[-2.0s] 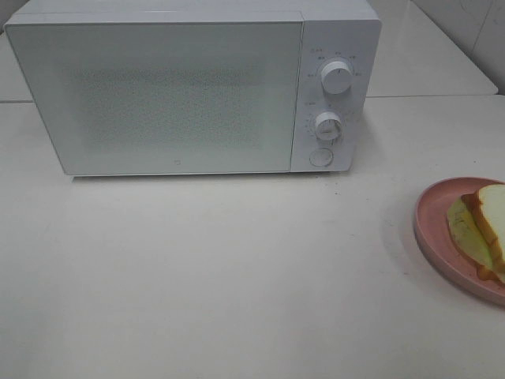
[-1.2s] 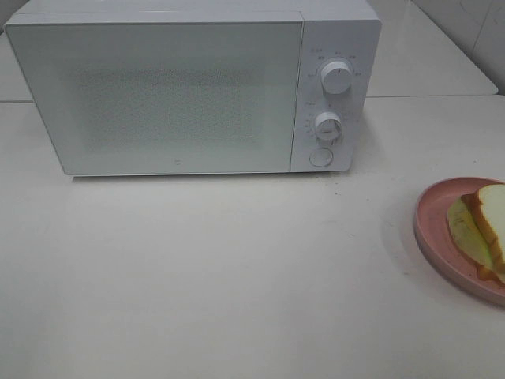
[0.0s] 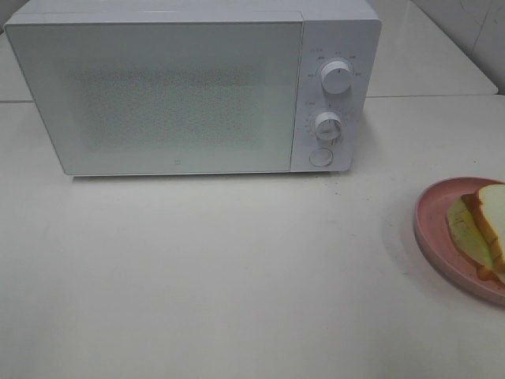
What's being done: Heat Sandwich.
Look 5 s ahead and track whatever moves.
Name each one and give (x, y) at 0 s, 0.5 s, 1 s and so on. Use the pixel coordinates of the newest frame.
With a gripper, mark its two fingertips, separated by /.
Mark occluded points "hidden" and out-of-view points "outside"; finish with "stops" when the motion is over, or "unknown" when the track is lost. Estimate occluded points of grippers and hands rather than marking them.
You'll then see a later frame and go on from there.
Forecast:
black gripper: outside outside (476, 103)/(479, 88) (442, 119)/(446, 95) (397, 145)/(404, 114) (342, 182)/(353, 149) (320, 193)/(337, 164) (320, 180)/(336, 159) (343, 170)/(347, 151) (353, 172)/(352, 159) (343, 179)/(342, 167)

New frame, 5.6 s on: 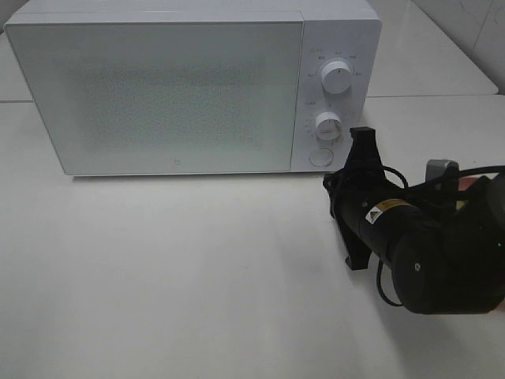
white microwave door: (164, 97) (164, 97) (164, 97) (164, 97) (164, 97) (164, 97) (147, 116) (118, 148) (89, 180) stops
black gripper: (331, 186)/(329, 178) (326, 175)/(325, 168) (323, 168)/(323, 162) (322, 165)/(322, 159) (320, 163)/(320, 158) (319, 161)/(319, 156) (318, 160)/(318, 156) (318, 160)/(318, 156) (318, 160)/(318, 156) (319, 160)/(319, 154) (320, 167)/(320, 161)

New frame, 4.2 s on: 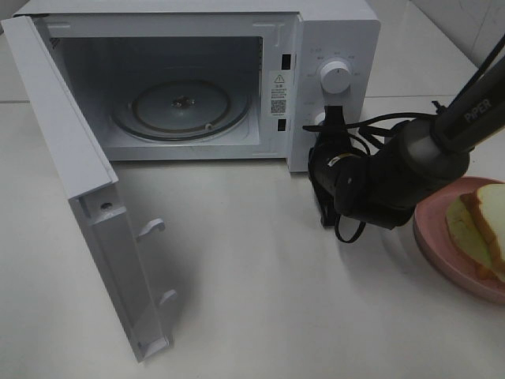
black gripper: (319, 160)/(319, 156) (319, 159)/(319, 153) (320, 175)/(320, 169) (322, 195)/(322, 189) (331, 224)/(345, 218) (347, 247)/(390, 232) (367, 247)/(436, 224) (381, 247)/(457, 224) (391, 252)/(463, 232) (391, 261)/(458, 242) (405, 263)/(446, 249)

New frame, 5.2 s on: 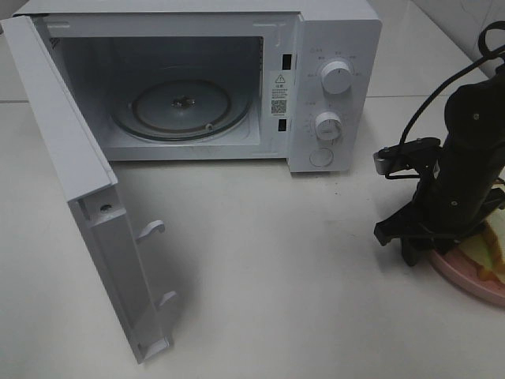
pink plate: (494, 239) (495, 239) (499, 236) (503, 232) (503, 226) (503, 226) (502, 246) (488, 261) (465, 259) (413, 231) (357, 209)
sandwich: (497, 230) (498, 229) (502, 226) (503, 222) (503, 215) (503, 213) hidden hidden hidden (407, 197) (362, 187)
black gripper: (411, 264)/(442, 252) (425, 259)/(434, 252) (439, 261)/(447, 253) (456, 262)/(464, 254) (462, 263)/(470, 254) (462, 268)/(470, 260) (466, 304)/(473, 295) (457, 324)/(464, 315) (443, 324)/(449, 314) (415, 293)/(419, 283) (382, 267)/(385, 257)

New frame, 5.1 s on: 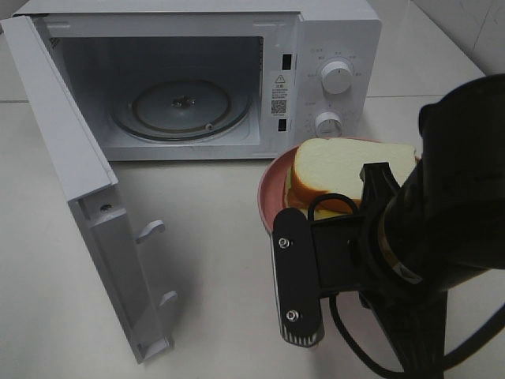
pink plate: (346, 205) (320, 199) (294, 178) (281, 181) (268, 183) (243, 173) (216, 160) (189, 147) (172, 136) (165, 126) (169, 116)
sandwich: (350, 184) (320, 178) (286, 161) (273, 163) (260, 165) (237, 156) (211, 144) (185, 131) (170, 122) (164, 112) (167, 102)
black gripper: (375, 263)/(378, 253) (359, 251)/(363, 241) (347, 223)/(351, 213) (337, 220)/(341, 211) (327, 218)/(331, 208) (300, 204)/(303, 195) (268, 187)/(271, 179) (237, 171)/(239, 163) (217, 158)/(219, 150) (203, 148)/(205, 140) (197, 139)/(199, 132)

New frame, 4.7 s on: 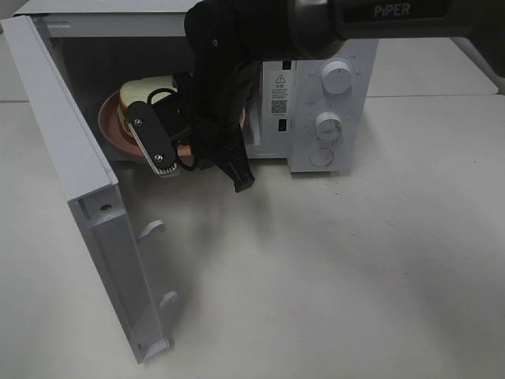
pink plate: (163, 122) (172, 111) (181, 107) (185, 106) (189, 105) stops
sandwich: (163, 108) (170, 97) (178, 94) (183, 94) (188, 94) (193, 94) stops
black gripper: (199, 144)/(200, 137) (196, 137)/(197, 130) (199, 135)/(200, 128) (200, 136)/(200, 128) (201, 136)/(201, 128) (202, 138)/(202, 128) (204, 144)/(204, 123) (206, 150)/(206, 119) (218, 162)/(218, 122) (245, 182)/(246, 136) (282, 207)/(288, 155)

